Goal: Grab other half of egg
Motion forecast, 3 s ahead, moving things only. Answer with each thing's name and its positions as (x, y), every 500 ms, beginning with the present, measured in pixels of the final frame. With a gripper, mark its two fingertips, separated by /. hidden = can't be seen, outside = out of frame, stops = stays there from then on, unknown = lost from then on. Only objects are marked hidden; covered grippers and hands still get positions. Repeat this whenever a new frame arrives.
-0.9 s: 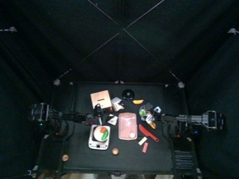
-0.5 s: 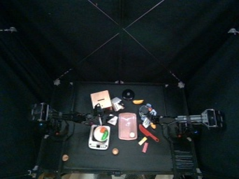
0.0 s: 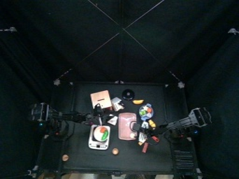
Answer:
right gripper: (137, 138)/(140, 127) (133, 139)/(135, 130) (133, 139)/(135, 130) (132, 139)/(135, 130) (132, 138)/(134, 130) (133, 137)/(134, 130) (133, 136)/(134, 130)

